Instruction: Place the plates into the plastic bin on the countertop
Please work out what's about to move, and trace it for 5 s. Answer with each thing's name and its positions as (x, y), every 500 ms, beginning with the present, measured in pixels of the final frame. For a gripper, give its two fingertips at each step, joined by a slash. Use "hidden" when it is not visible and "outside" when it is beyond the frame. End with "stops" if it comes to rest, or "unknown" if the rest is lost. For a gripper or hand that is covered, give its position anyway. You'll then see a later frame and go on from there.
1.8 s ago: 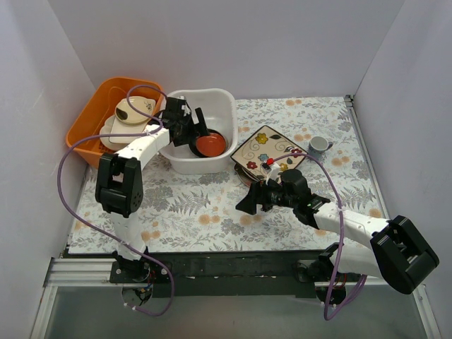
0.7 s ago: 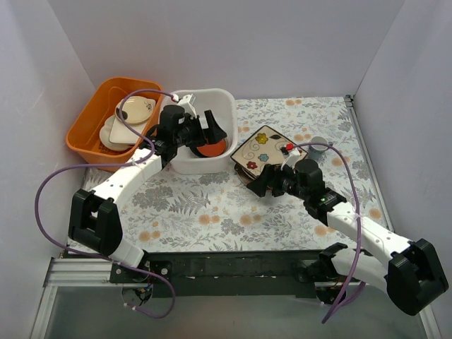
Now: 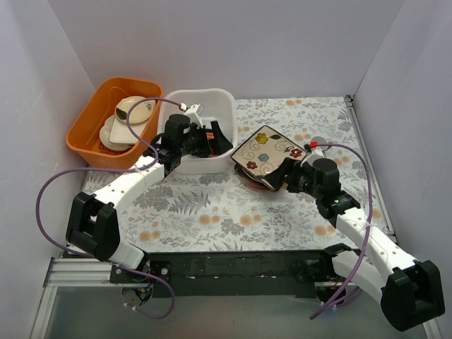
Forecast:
square floral plate: (269, 157) (269, 157) (269, 157) (269, 157) (268, 157) (267, 157) (266, 157) (265, 157) (265, 156) (270, 164) (270, 166)
robot's left gripper: (213, 147)/(232, 146) (212, 150)/(232, 148) (213, 152)/(233, 150) (214, 154)/(233, 153) (214, 154)/(233, 153) (214, 154)/(233, 154) (215, 154)/(234, 153) (215, 153)/(234, 153) (214, 155)/(232, 155) (217, 167)/(234, 167) (220, 186)/(236, 183)
robot's right gripper: (266, 176)/(282, 178) (289, 165)/(305, 172) (298, 159)/(310, 169) (300, 158)/(305, 166) (298, 158)/(299, 164) (299, 155)/(300, 162) (302, 145)/(303, 150) (297, 147)/(298, 148) (299, 145)/(299, 145) (303, 155)/(303, 155) (304, 159)/(304, 159)

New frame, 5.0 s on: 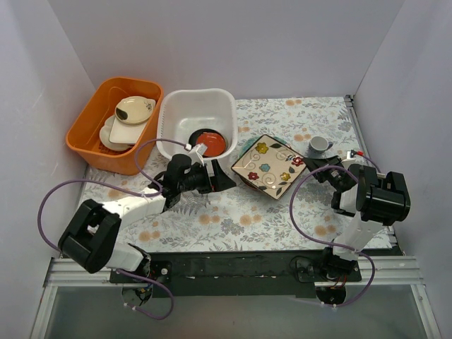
robot's left gripper: (220, 186)/(236, 183) (235, 183)/(246, 179) (245, 177)/(249, 175) (245, 176)/(249, 174) (244, 182)/(248, 180) (243, 187)/(247, 185) (244, 187)/(247, 185) (243, 183)/(247, 181) (246, 173)/(250, 172) (249, 167)/(250, 167) (248, 166)/(249, 166)
robot's right gripper: (303, 159)/(303, 159) (303, 161)/(303, 161) (304, 162)/(304, 162) (304, 163)/(304, 163) (305, 163)/(305, 163) (305, 168)/(305, 168) (306, 170)/(306, 170) (306, 172)/(306, 172) (308, 170)/(308, 170) (306, 173)/(306, 173) (302, 175)/(303, 177)

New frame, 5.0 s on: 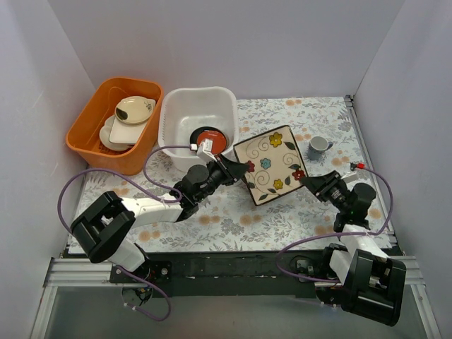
square floral plate: (271, 165) (271, 167) (264, 161) (256, 149) (240, 136) (221, 126) (209, 118) (200, 110) (198, 112) (198, 118) (199, 123)
robot's left gripper: (249, 165)/(250, 165) (250, 163)/(251, 163) (239, 156)/(241, 155) (232, 143)/(233, 142) (216, 128)/(218, 127) (198, 121)/(199, 121) (183, 116)/(184, 115) (174, 106)/(175, 105) (174, 111)/(175, 109) (176, 112)/(177, 111) (178, 117)/(180, 116)
robot's right gripper: (300, 177)/(302, 179) (291, 183)/(295, 186) (290, 183)/(295, 186) (290, 183)/(295, 187) (289, 184)/(295, 187) (289, 185)/(295, 187) (289, 186)/(295, 188) (288, 188)/(294, 191) (288, 189)/(294, 192) stops

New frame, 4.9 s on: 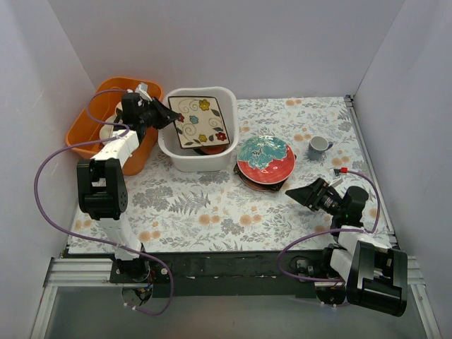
square floral plate: (198, 121) (201, 126) (202, 131) (199, 136) stops
robot's left gripper: (178, 116)/(179, 114) (181, 118)/(182, 117) (184, 117)/(191, 112) (178, 115)/(192, 105) (188, 118)/(205, 109) (196, 113)/(214, 106) (199, 129)/(217, 124) (198, 138)/(215, 132) (201, 144)/(218, 138) (210, 151)/(226, 147) (217, 163)/(233, 160)
robot's right gripper: (287, 191)/(293, 194) (286, 192)/(292, 196) (286, 192)/(292, 196) (286, 193)/(292, 197) (288, 187)/(294, 192) (291, 180)/(295, 185) (290, 174)/(292, 177) (289, 172)/(291, 174) (287, 169)/(289, 172) stops

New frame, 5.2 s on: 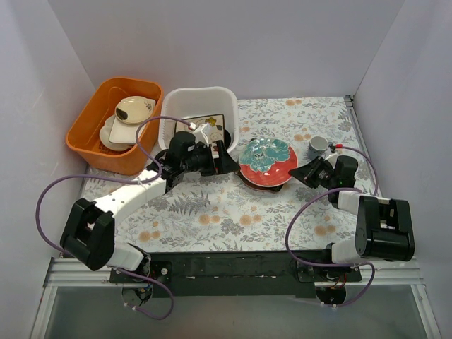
red and teal round plate: (268, 162) (269, 165) (268, 169) (266, 173) (267, 172) (268, 171) (268, 168) (268, 170) (267, 174) (268, 178) (268, 181)
robot's left gripper: (224, 169)/(240, 167) (229, 189)/(246, 186) (234, 189)/(248, 184) (241, 185)/(251, 182) (243, 182)/(251, 179) (245, 180)/(252, 178) (249, 176)/(250, 176) (248, 178)/(249, 177) (247, 179)/(248, 179) (248, 184)/(249, 184) (248, 186)/(249, 185)
robot's right gripper: (290, 171)/(291, 172) (291, 175)/(291, 176) (291, 175)/(292, 176) (289, 181)/(290, 182) (290, 181)/(290, 182) (288, 182)/(289, 183) (288, 185)/(288, 186) (287, 187)/(287, 188) (283, 186)/(286, 190) (281, 191)/(286, 198) (280, 194)/(287, 200)

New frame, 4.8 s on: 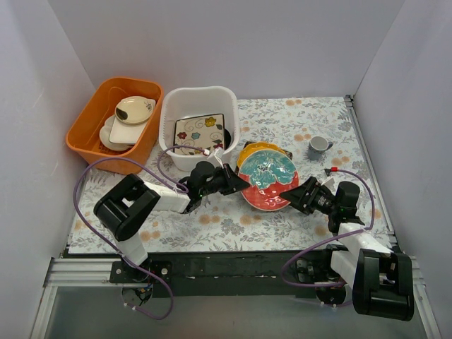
red and teal round plate: (268, 180) (268, 181) (267, 183) (260, 186) (254, 180) (242, 159) (228, 135) (213, 123) (203, 117) (203, 119) (203, 125)
robot's left gripper: (248, 185)/(249, 185) (248, 186)/(249, 185) (246, 187)/(247, 186) (240, 187)/(242, 187) (234, 182)/(236, 182) (222, 162)/(224, 162) (208, 140)/(209, 140) (192, 129)/(194, 128) (185, 125)/(187, 124) (185, 126)/(186, 125) (185, 131)/(186, 130)
robot's right gripper: (280, 193)/(286, 200) (281, 194)/(287, 201) (281, 193)/(290, 199) (283, 190)/(292, 195) stops

